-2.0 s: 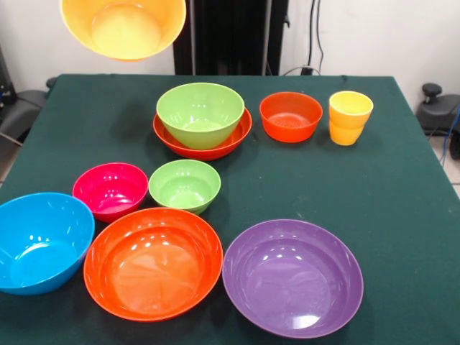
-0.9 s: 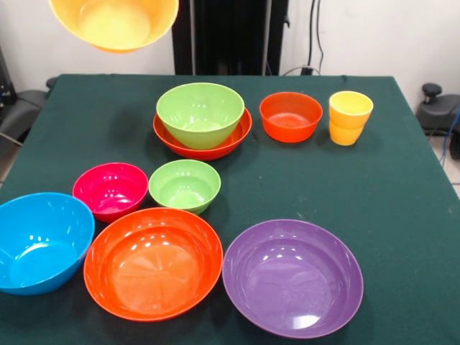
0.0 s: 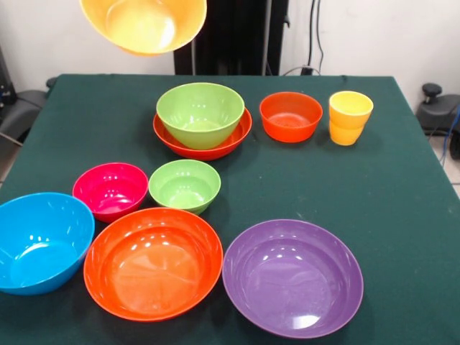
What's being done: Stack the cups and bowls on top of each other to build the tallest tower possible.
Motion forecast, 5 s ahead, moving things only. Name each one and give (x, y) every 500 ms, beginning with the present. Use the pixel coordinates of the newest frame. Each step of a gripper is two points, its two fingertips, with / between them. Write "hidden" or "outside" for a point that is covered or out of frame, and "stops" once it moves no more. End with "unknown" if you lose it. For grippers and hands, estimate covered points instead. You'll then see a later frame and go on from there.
large yellow-orange bowl: (143, 6) (162, 8) (181, 9) (190, 9) (190, 18) (198, 28) (194, 28) (190, 26) (197, 24) (204, 28) (208, 37)

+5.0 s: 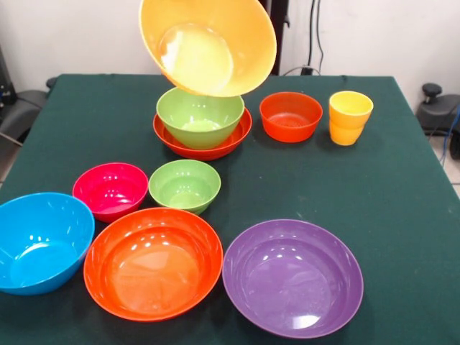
large yellow-orange bowl: (208, 37) (208, 44) (206, 50) (205, 54) (207, 62) (208, 72) (206, 80) (203, 78) (198, 66) (191, 59) (194, 57)
gripper: outside outside outside (173, 3)/(173, 3) (175, 11)/(175, 11) (177, 23)/(177, 23) (176, 28)/(176, 28) (173, 26)/(173, 26) (167, 12)/(167, 12) (161, 2)/(161, 2) (163, 3)/(163, 3)

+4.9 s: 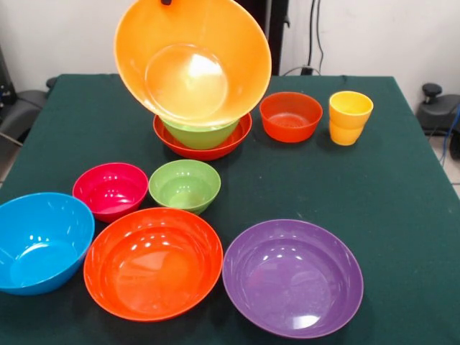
large yellow-orange bowl: (193, 58) (200, 57) (202, 56) (202, 56) (209, 41) (212, 34) (209, 42) (210, 57) (214, 67) (217, 70) (213, 68)
gripper: (163, 3)/(163, 3) (171, 4)/(171, 4) (175, 3)/(175, 3) (173, 8)/(173, 8) outside outside outside (183, 15)/(183, 15) (192, 25)/(192, 25) stops

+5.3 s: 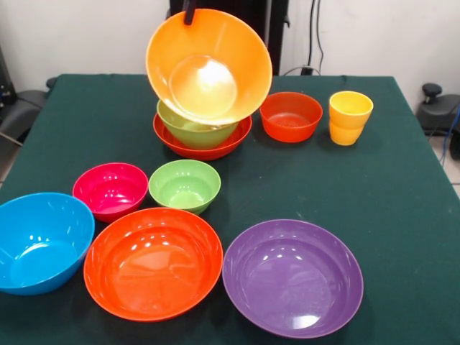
large yellow-orange bowl: (209, 67) (194, 63) (193, 61) (206, 63) (205, 71) (202, 74) (199, 75) (193, 71) (182, 65) (177, 63) (175, 63)
gripper: (185, 24)/(185, 24) (167, 19)/(167, 19) (170, 18)/(170, 18) (180, 20)/(180, 20) (187, 29)/(187, 29) (183, 33)/(183, 33) (182, 33)/(182, 33) (170, 28)/(170, 28) (159, 22)/(159, 22) (154, 19)/(154, 19) (154, 19)/(154, 19)

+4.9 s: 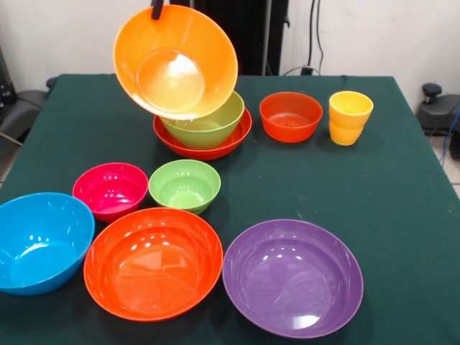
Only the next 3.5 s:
large yellow-orange bowl: (175, 63) (173, 63) (171, 63) (177, 68) (201, 94) stops
gripper: (154, 19)/(154, 19) (152, 19)/(152, 19) (149, 19)/(149, 19) (150, 19)/(149, 18) (150, 23)/(145, 14) (149, 22)/(145, 13) outside outside

